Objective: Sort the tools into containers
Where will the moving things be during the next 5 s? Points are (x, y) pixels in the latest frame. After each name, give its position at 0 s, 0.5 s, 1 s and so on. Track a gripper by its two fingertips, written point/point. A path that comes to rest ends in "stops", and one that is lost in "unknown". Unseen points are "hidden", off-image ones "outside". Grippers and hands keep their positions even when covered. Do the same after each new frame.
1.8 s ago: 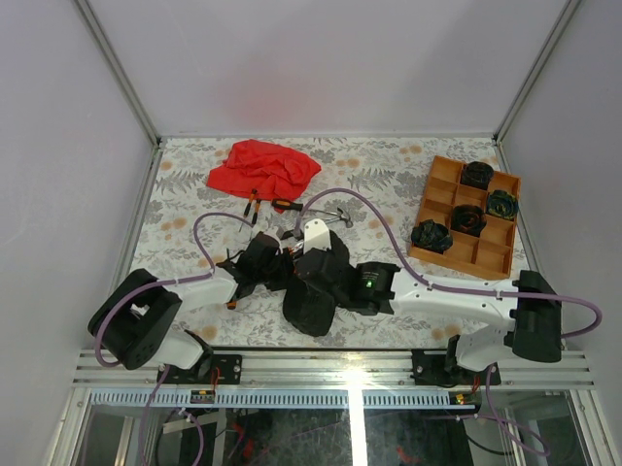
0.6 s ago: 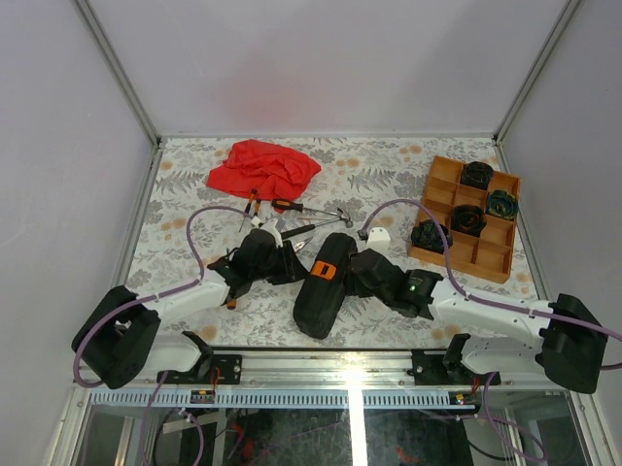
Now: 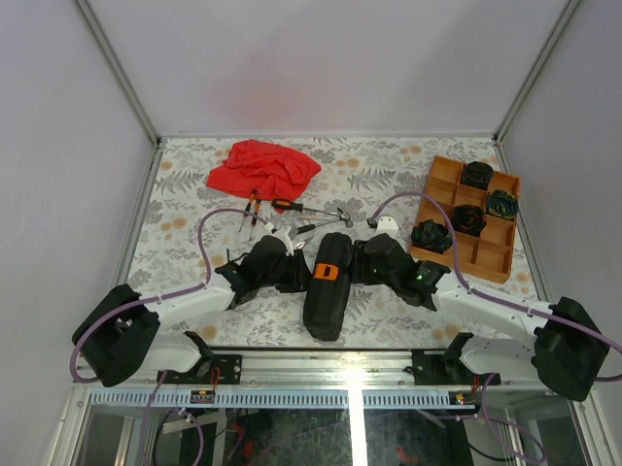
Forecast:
black tool case with orange latch: (328, 286) (336, 284) (336, 284) (337, 284) (340, 284) stops
robot's left gripper: (311, 284)/(318, 283) (316, 282)/(323, 282) (315, 283)/(323, 283) (317, 285)/(324, 285) (323, 293)/(331, 293) (324, 294)/(332, 294) (324, 293)/(331, 293) (321, 297)/(328, 296) (319, 301)/(326, 300) stops
robot's right gripper: (348, 269)/(362, 268) (351, 262)/(365, 260) (355, 256)/(372, 253) (360, 258)/(378, 255) (354, 264)/(373, 262) (361, 264)/(383, 262) (360, 249)/(388, 246) (332, 263)/(363, 256) (326, 272)/(355, 264) (325, 276)/(350, 269) (330, 276)/(350, 269)

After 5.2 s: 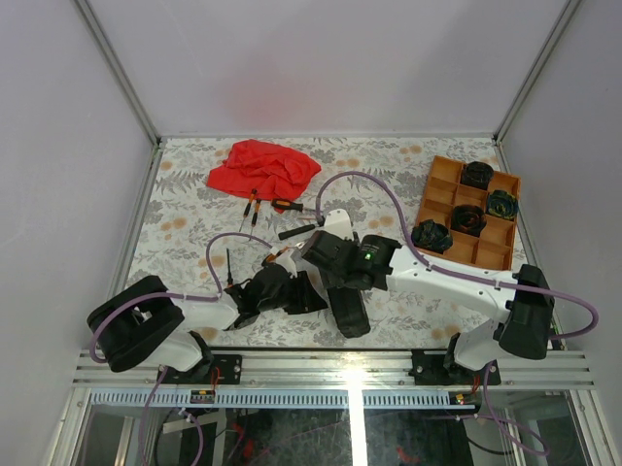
black tool case with orange latch: (344, 284) (348, 283) (352, 282) (353, 282) (354, 282) (366, 272) (361, 278) (355, 284) (350, 290) (348, 294) (345, 297)
robot's left gripper: (320, 304)/(327, 303) (322, 303)/(329, 302) (326, 300)/(333, 300) (327, 300)/(333, 299) (328, 298)/(334, 298) (303, 265)/(321, 264) (282, 241)/(309, 245) (291, 233)/(319, 253) (306, 237)/(323, 273) (318, 267)/(319, 306) (316, 275)/(316, 312)
robot's right gripper: (330, 275)/(349, 269) (342, 268)/(349, 266) (341, 270)/(367, 262) (335, 278)/(369, 266) (342, 289)/(366, 278) (356, 279)/(380, 268) (351, 290)/(367, 269) (358, 304)/(363, 278) (357, 304)/(359, 277) (356, 307)/(356, 280) (354, 309)/(353, 282)

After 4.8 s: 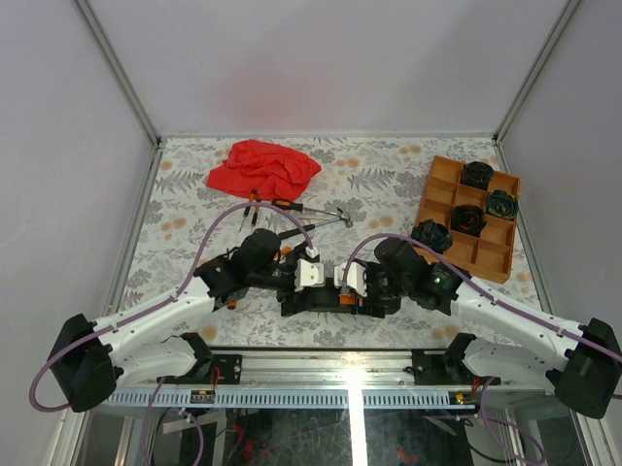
robot's left gripper: (318, 270)/(318, 308) (312, 283)/(311, 319) (318, 281)/(318, 311) (326, 277)/(329, 310) (327, 282)/(329, 317) (323, 287)/(325, 323) (323, 293)/(325, 319) stops

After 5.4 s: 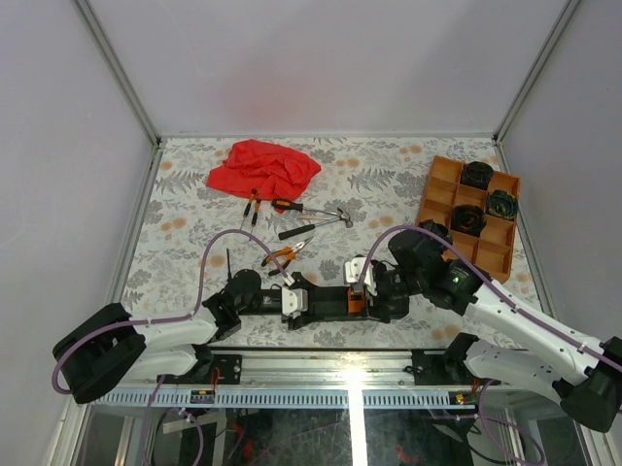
robot's left gripper: (323, 289)/(326, 315) (323, 288)/(325, 314) (324, 288)/(326, 314) (324, 287)/(326, 313) (324, 287)/(326, 312) (323, 287)/(326, 313) (324, 286)/(327, 312) (325, 285)/(327, 310) (331, 283)/(335, 306) stops
robot's right gripper: (355, 315)/(352, 284) (354, 311)/(351, 287) (354, 306)/(353, 287) (359, 304)/(357, 288) (358, 317)/(355, 281) (357, 317)/(354, 284) (360, 312)/(357, 288) (364, 313)/(360, 278) (364, 306)/(361, 272) (366, 300)/(364, 269) (366, 296)/(366, 264)

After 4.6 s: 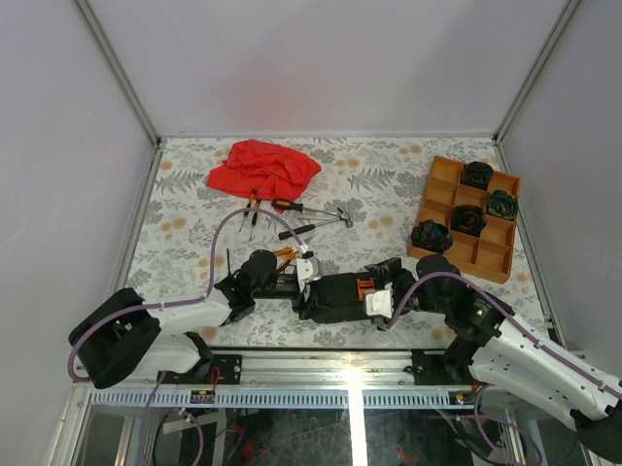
robot's right gripper: (366, 299)/(364, 267) (365, 294)/(366, 263) (363, 269)/(370, 238) (364, 280)/(367, 247) (360, 302)/(356, 268) (363, 299)/(359, 267) (364, 286)/(365, 254) (366, 273)/(369, 242) (364, 269)/(373, 239) (365, 280)/(381, 251) (369, 301)/(378, 266)

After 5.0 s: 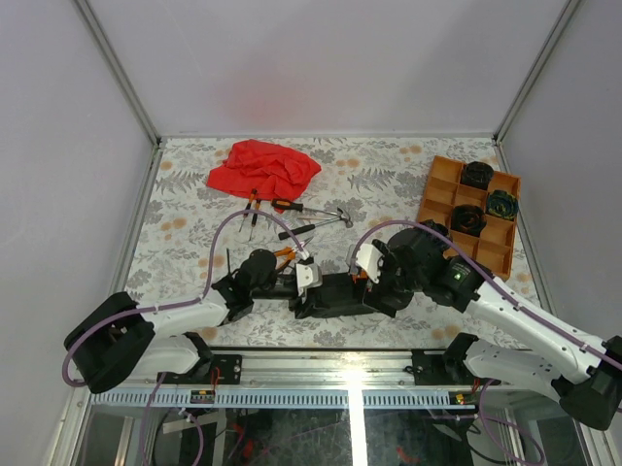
black tool case with orange latch: (358, 293) (357, 299) (359, 299) (365, 295) (362, 282) (350, 274) (347, 271) (349, 274) stops
robot's left gripper: (328, 282)/(331, 306) (328, 286)/(329, 312) (328, 282)/(329, 318) (316, 261)/(327, 299) (279, 232)/(308, 248) (276, 236)/(309, 235) (275, 249)/(307, 247) (276, 256)/(308, 254) (275, 257)/(307, 255) (279, 250)/(311, 247) (280, 251)/(312, 249)
robot's right gripper: (370, 303)/(377, 268) (368, 312)/(367, 284) (366, 311)/(366, 285) (371, 306)/(377, 281) (357, 284)/(377, 272) (349, 270)/(369, 273) (351, 267)/(367, 273) (354, 272)/(376, 279) (367, 282)/(395, 288) (361, 281)/(393, 279) (362, 271)/(391, 272)

